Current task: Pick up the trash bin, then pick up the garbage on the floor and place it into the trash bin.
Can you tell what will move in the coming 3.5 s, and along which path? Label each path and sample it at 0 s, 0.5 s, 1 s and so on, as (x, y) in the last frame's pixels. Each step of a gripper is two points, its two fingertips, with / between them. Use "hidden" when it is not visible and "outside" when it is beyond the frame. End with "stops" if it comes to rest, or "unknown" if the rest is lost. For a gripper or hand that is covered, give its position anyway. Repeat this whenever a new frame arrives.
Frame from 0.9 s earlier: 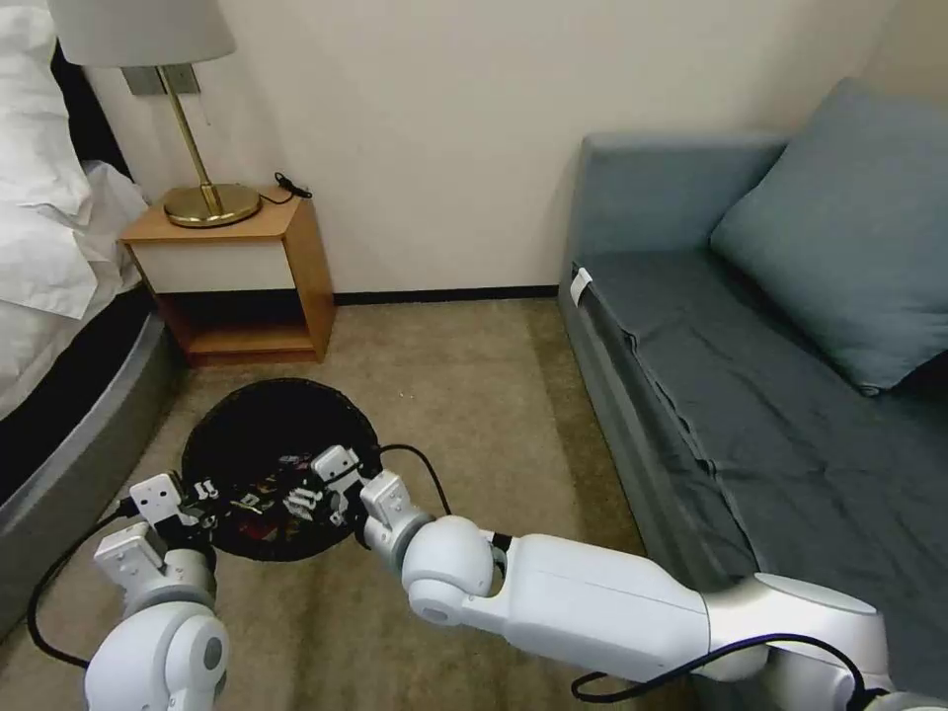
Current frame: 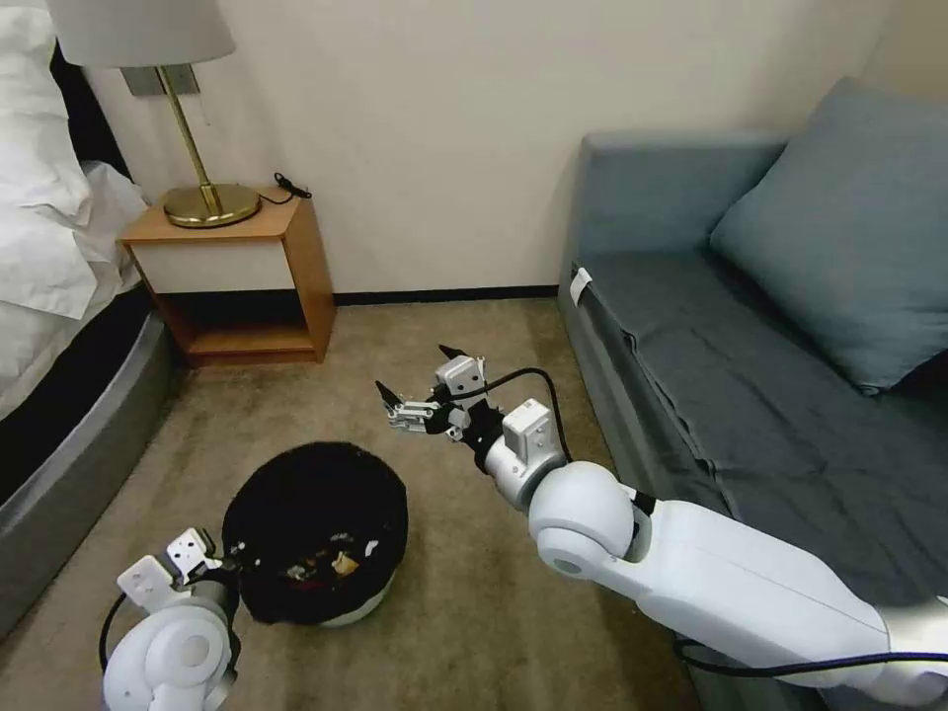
robot's left gripper: (244, 546)/(245, 545) (238, 564)/(240, 562) (216, 543)/(242, 526) (177, 513)/(243, 486) (180, 444)/(260, 436) (196, 431)/(278, 430) (209, 436)/(289, 435) (207, 440)/(286, 438)
robot's right gripper: (445, 350)/(382, 387) (454, 360)/(392, 397) (456, 367)/(394, 403) (459, 366)/(397, 400) (607, 315)/(534, 328) (703, 394)/(617, 388) (690, 430)/(605, 424) (669, 441)/(586, 437)

